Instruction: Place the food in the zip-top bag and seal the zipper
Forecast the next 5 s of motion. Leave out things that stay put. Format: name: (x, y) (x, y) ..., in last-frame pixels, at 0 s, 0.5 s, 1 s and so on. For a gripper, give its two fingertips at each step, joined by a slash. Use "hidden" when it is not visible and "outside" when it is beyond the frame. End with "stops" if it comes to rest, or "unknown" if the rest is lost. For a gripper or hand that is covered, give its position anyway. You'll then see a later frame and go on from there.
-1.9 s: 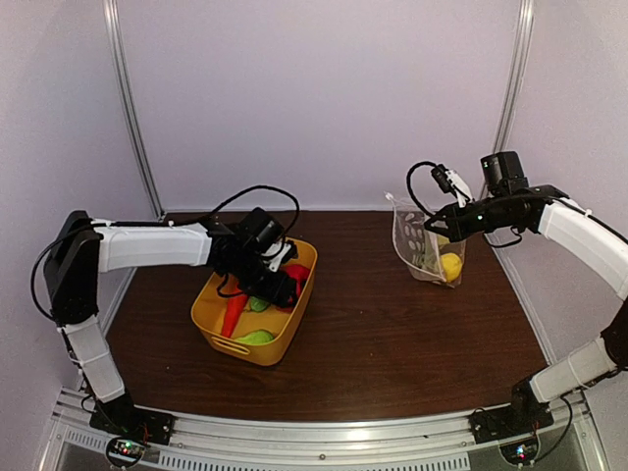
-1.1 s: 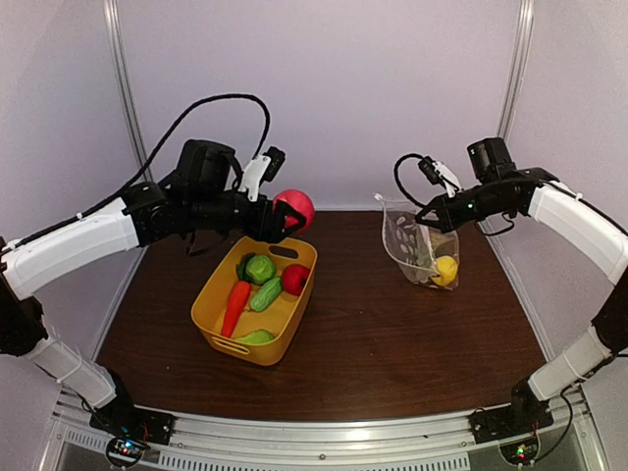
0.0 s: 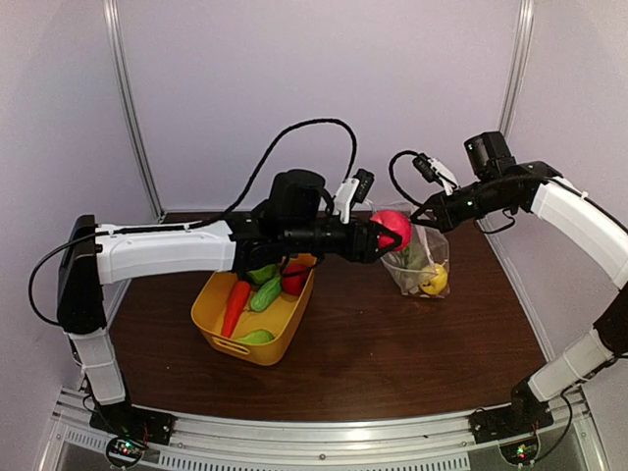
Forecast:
clear zip-top bag: (415, 249) (411, 259) (412, 260) (411, 260) (407, 259) (409, 251) (416, 235) (412, 244) (403, 247) (388, 242) (412, 238)
red apple: (390, 231) (394, 230) (394, 241) (398, 248) (394, 265) (396, 267) (404, 255) (403, 263) (396, 265) (384, 259) (424, 247)
yellow fruit: (433, 279) (419, 298) (419, 300) (419, 300) (419, 300) (423, 290) (430, 272) (432, 277) (418, 282) (384, 285) (417, 276)
green grapes: (409, 258) (401, 280) (402, 280) (402, 281) (399, 290) (403, 285) (412, 269) (412, 277) (398, 278) (366, 272) (399, 261)
robot's left gripper: (379, 234)/(399, 241) (383, 234)/(406, 238) (378, 234)/(406, 239) (377, 219)/(411, 225) (355, 224)/(379, 224) (383, 231)/(384, 231) (379, 211)/(392, 212) (365, 232)/(385, 230) (382, 252)/(389, 250) (397, 180)/(398, 180) (385, 203)/(393, 202)
robot's right gripper: (413, 220)/(413, 220) (416, 215)/(416, 215) (416, 215)/(416, 215) (416, 215)/(416, 215) (416, 215)/(416, 215) (419, 213)/(419, 213) (436, 186)/(436, 186) (425, 207)/(425, 207) (414, 209)/(414, 209) (430, 169)/(430, 169) (440, 165)/(440, 165)

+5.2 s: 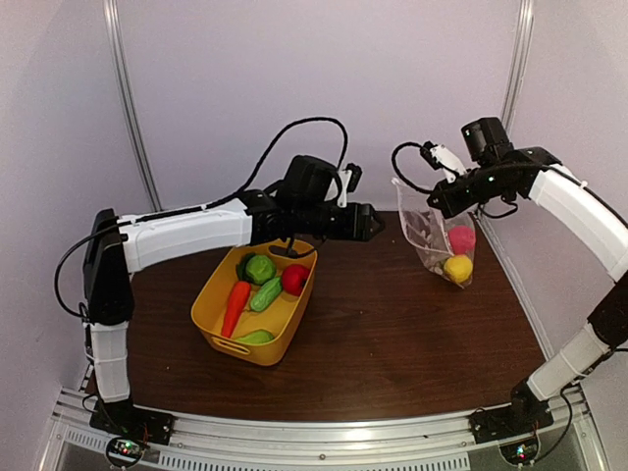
clear zip-top bag: (437, 236) (422, 250) (411, 254) (410, 255) (411, 255) (412, 255) (416, 253) (418, 252) (416, 254) (411, 255) (409, 258)
red apple: (460, 240) (436, 246) (424, 252) (424, 251) (425, 252) (426, 253) (427, 253) (427, 253) (421, 258) (418, 266) (426, 271)
red tomato: (295, 279) (295, 279) (295, 279) (295, 278) (295, 276) (295, 274) (312, 239) (342, 219) (390, 226) (405, 235) (397, 244)
yellow fruit: (457, 268) (449, 275) (437, 283) (437, 283) (437, 283) (438, 283) (438, 284) (438, 285) (431, 289) (420, 296) (413, 304)
green grapes: (439, 255) (416, 259) (406, 264) (405, 265) (406, 265) (407, 265) (410, 267) (412, 269) (407, 276) (399, 282) (398, 288)
robot's left gripper: (361, 226)/(383, 226) (268, 234)/(297, 237) (272, 265)/(300, 272) (278, 270)/(304, 274) (287, 275)/(308, 277) (282, 267)/(301, 268) (282, 216)/(300, 218) (326, 215)/(343, 220) (383, 220)/(400, 226) (385, 223)/(408, 226) (378, 231)/(409, 234)
robot's right gripper: (430, 203)/(430, 203) (425, 217)/(425, 217) (413, 221)/(413, 221) (414, 227)/(414, 227) (417, 229)/(417, 229) (421, 231)/(421, 231) (429, 227)/(429, 227) (430, 218)/(430, 218) (423, 212)/(423, 212) (418, 211)/(418, 211) (422, 205)/(422, 205)

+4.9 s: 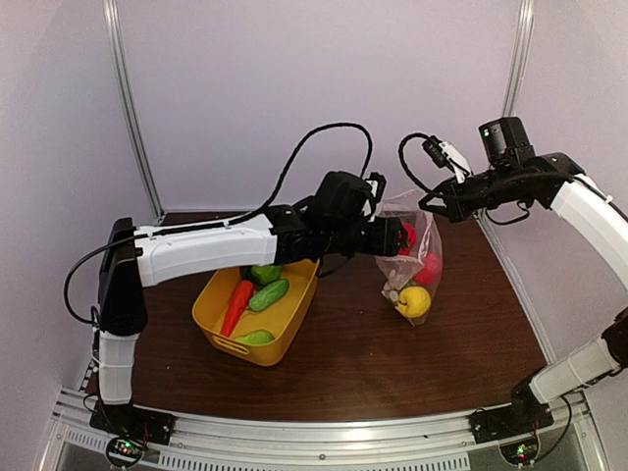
clear zip-top bag: (409, 256) (408, 263) (407, 264) (404, 265) (393, 240) (419, 232) (400, 238) (431, 235) (425, 245) (415, 256) (413, 263)
red apple: (426, 268) (425, 279) (424, 282) (423, 282) (396, 263) (427, 248) (384, 249) (428, 244) (436, 246) (429, 250) (428, 253)
red tomato: (397, 238) (397, 261) (394, 267) (390, 269) (374, 246) (417, 256) (390, 269) (426, 262) (419, 267) (413, 275) (413, 281)
yellow fruit: (413, 301) (411, 312) (411, 314) (410, 314) (392, 286) (441, 275) (405, 278) (452, 269) (451, 278) stops
green grapes: (398, 286) (396, 297) (395, 299) (394, 300) (369, 275) (419, 273) (371, 270) (430, 272) (426, 271) (411, 264) (408, 265)
robot's left gripper: (378, 233)/(406, 235) (375, 217)/(414, 223) (349, 205)/(379, 207) (362, 228)/(372, 228) (382, 195)/(383, 195) (388, 206)/(388, 206) (387, 211)/(393, 211) (374, 219)/(399, 220) (279, 240)/(312, 248) (240, 265)/(276, 273) (246, 266)/(281, 277)
robot's right gripper: (421, 206)/(421, 206) (422, 208)/(422, 208) (418, 207)/(418, 207) (411, 211)/(411, 211) (426, 174)/(426, 174) (433, 172)/(433, 172) (434, 186)/(434, 186) (444, 177)/(444, 177) (434, 192)/(434, 192) (411, 223)/(411, 223) (406, 251)/(406, 251)

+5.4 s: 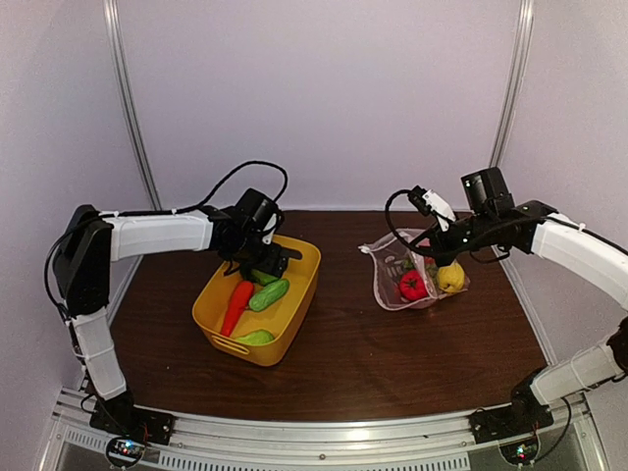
clear zip-top bag: (412, 269) (412, 271) (412, 272) (413, 272) (414, 271) (419, 264) (419, 264) (416, 266) (414, 267) (415, 265) (416, 253)
red apple: (428, 255) (428, 255) (428, 255) (428, 255) (427, 255) (424, 253) (417, 254) (415, 259) (413, 262) (411, 263) (396, 267)
round green cabbage: (266, 270) (267, 272) (266, 272) (264, 246) (302, 231) (381, 248) (405, 264) (407, 281) (409, 292) (412, 290) (428, 275)
yellow fruit: (450, 278) (450, 278) (450, 278) (450, 278) (450, 278) (448, 279) (441, 285) (440, 290) (439, 293) (438, 290) (432, 268)
green grapes: (405, 268) (405, 269) (405, 269) (405, 269) (406, 268) (409, 264) hidden hidden (397, 278) (397, 280) (393, 287)
robot's left gripper: (255, 256)/(286, 268) (255, 256)/(286, 267) (255, 268)/(281, 278) (252, 243)/(280, 252) (298, 232)/(327, 245) (373, 248)/(400, 261) (393, 257)/(422, 266) (392, 246)/(430, 256) (347, 227)/(385, 235) (382, 271)/(384, 271) (413, 228)/(414, 228)
robot's right gripper: (411, 247)/(411, 247) (411, 251)/(411, 251) (412, 251)/(412, 251) (413, 251)/(413, 251) (414, 249)/(414, 249) (412, 233)/(412, 233) (425, 228)/(425, 228) (426, 227)/(426, 227) (427, 227)/(427, 227) (427, 228)/(427, 228) (444, 204)/(444, 204)

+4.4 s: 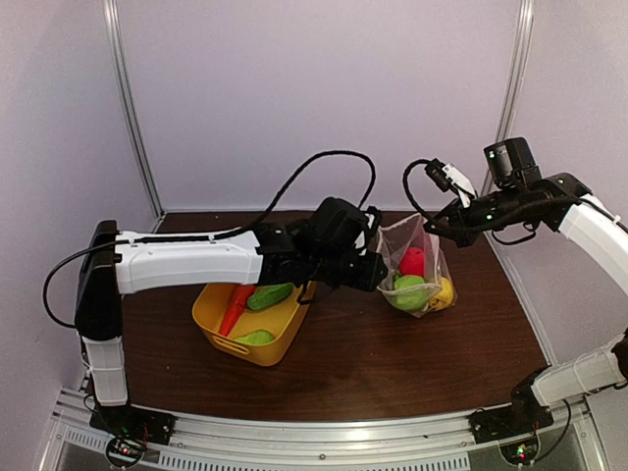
clear zip-top bag: (415, 267) (416, 255) (421, 253) (426, 265) (424, 268) (425, 269) (425, 270) (425, 270) (424, 266) (416, 265) (414, 267)
red apple: (413, 262) (398, 266) (404, 260) (428, 248) (426, 250) (426, 251) (426, 251) (426, 251) (425, 249) (405, 266) (402, 270)
red tomato: (404, 285) (409, 282) (414, 278) (418, 272) (416, 272) (416, 272) (416, 273) (416, 273) (417, 272) (395, 291) (392, 294)
round green cabbage: (410, 292) (426, 277) (430, 274) (421, 286) (420, 289) (420, 290) (420, 290) (420, 290) (421, 289) (412, 297) (407, 301)
bumpy green cucumber: (270, 295) (270, 295) (270, 295) (270, 295) (270, 295) (270, 295) (270, 295) (267, 289) (270, 236) (321, 235) (397, 225)
yellow fruit: (439, 292) (433, 271) (440, 264) (457, 274) (456, 275) (456, 275) (456, 276) (455, 276) (455, 276) (436, 297) (433, 303)
robot's left gripper: (375, 270)/(386, 273) (413, 223)/(413, 223) (402, 233)/(408, 234) (339, 267)/(368, 278) (239, 274)/(271, 286) (262, 280)/(282, 295) (272, 281)/(284, 294) (272, 289)/(278, 296) (268, 221)/(277, 226) (315, 227)/(324, 236) (417, 215)/(426, 227)
robot's right gripper: (427, 228)/(427, 228) (444, 204)/(444, 204) (447, 188)/(447, 188) (431, 234)/(431, 234) (425, 237)/(425, 237) (424, 240)/(424, 240) (426, 241)/(426, 241) (426, 241)/(426, 241) (429, 234)/(429, 234) (436, 212)/(436, 212) (433, 216)/(433, 216)

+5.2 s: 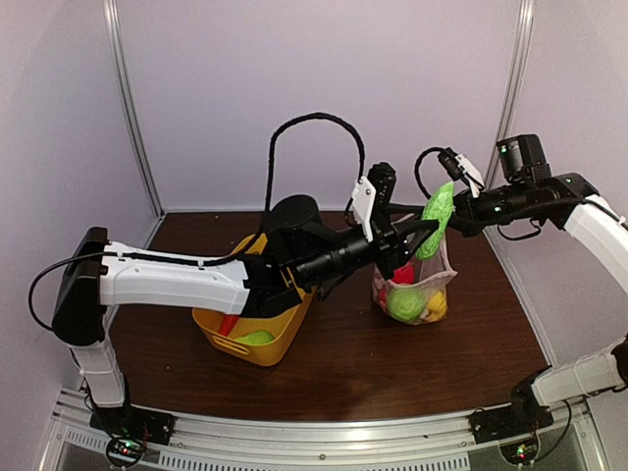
clear zip-top bag: (414, 269) (413, 268) (415, 264) (416, 263) (421, 261) (413, 263) (412, 266) (417, 245) (429, 248) (423, 272) (422, 278)
red apple: (401, 272) (402, 271) (404, 268) (404, 265) (410, 264) (400, 267) (400, 269) (397, 262) (411, 250) (416, 255) (416, 262)
red tomato: (391, 294) (391, 294) (393, 291) (391, 288) hidden (390, 292) (389, 293) (394, 275) (411, 268) (412, 269) (405, 275)
round green cabbage: (405, 303) (406, 302) (406, 298) (405, 295) (410, 292) (403, 298) (402, 300) (407, 272) (423, 273) (413, 294) (419, 300)
bumpy green cucumber: (435, 220) (426, 221) (412, 219) (408, 220) (401, 257) (397, 262) (397, 265) (407, 249) (418, 255) (395, 276) (396, 279)
yellow fruit: (433, 305) (433, 305) (436, 301) (436, 299) (444, 297) (430, 305) (428, 305) (430, 296) (446, 284) stops
green grapes: hidden hidden hidden hidden hidden hidden hidden (406, 296) (421, 287) hidden hidden
robot's left gripper: (425, 211)/(435, 222) (414, 220)/(425, 229) (402, 215)/(414, 221) (401, 207)/(416, 212) (401, 208)/(436, 221) (370, 199)/(400, 205) (388, 267)/(400, 270) (407, 210)/(407, 210) (409, 202)/(409, 202) (407, 243)/(407, 243) (371, 281)/(398, 296)
robot's right gripper: (432, 217)/(432, 217) (434, 215)/(434, 215) (435, 210)/(435, 210) (434, 208)/(434, 208) (436, 207)/(436, 207) (438, 213)/(438, 213) (432, 218)/(432, 218) (442, 185)/(442, 185) (450, 172)/(450, 172) (427, 224)/(427, 224) (420, 249)/(420, 249)

